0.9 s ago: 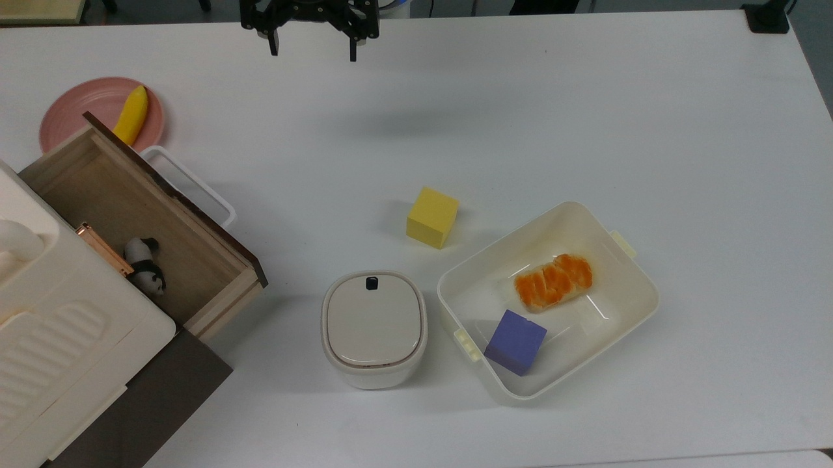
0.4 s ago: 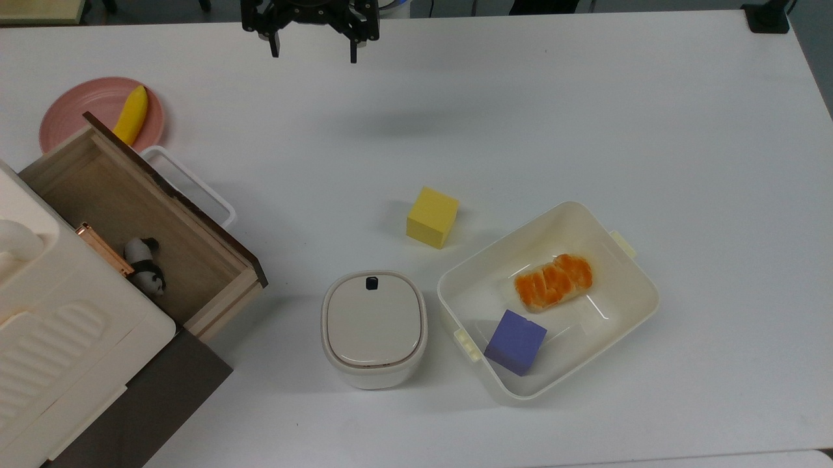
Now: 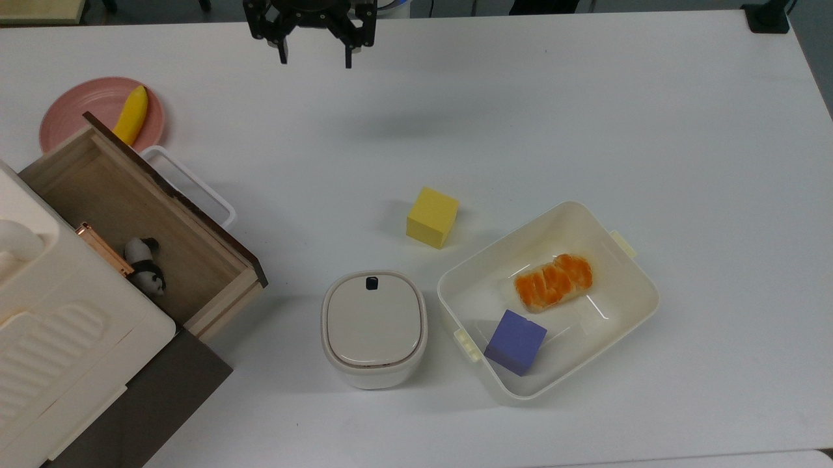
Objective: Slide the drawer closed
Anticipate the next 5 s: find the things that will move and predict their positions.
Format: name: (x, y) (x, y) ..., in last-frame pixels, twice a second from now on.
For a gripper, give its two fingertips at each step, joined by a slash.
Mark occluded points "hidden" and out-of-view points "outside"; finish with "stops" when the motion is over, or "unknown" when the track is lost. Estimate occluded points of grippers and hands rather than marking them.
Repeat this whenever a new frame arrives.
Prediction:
wooden drawer with white handle: (138, 234) (138, 234) (138, 234) (138, 234) (138, 234) (102, 262) (76, 283) (65, 291) stops
gripper: (287, 58)/(348, 62) (319, 65)/(320, 65) (324, 83)/(324, 83) (301, 149)/(301, 149) (242, 190)/(242, 190) (175, 212)/(175, 212) (138, 235)/(139, 235) (134, 240)/(135, 240) (153, 245)/(155, 246) (246, 199)/(248, 199) (311, 112)/(320, 113)

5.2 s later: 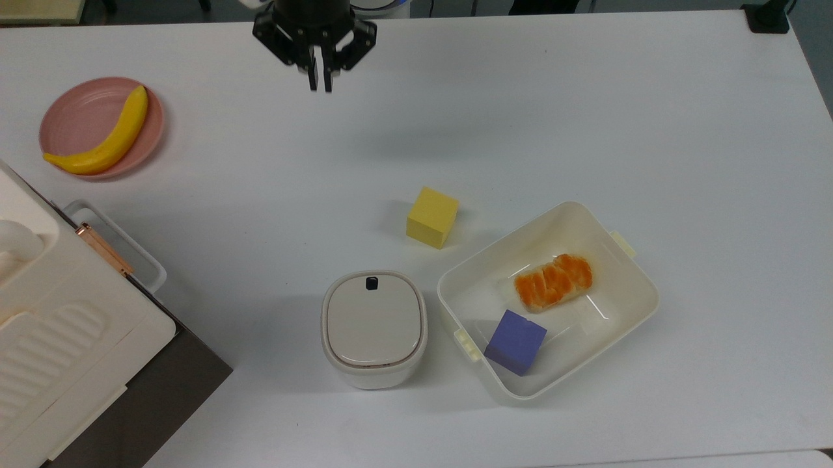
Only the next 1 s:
gripper: (315, 86)/(327, 87) (281, 46)/(350, 50) (279, 45)/(352, 49)

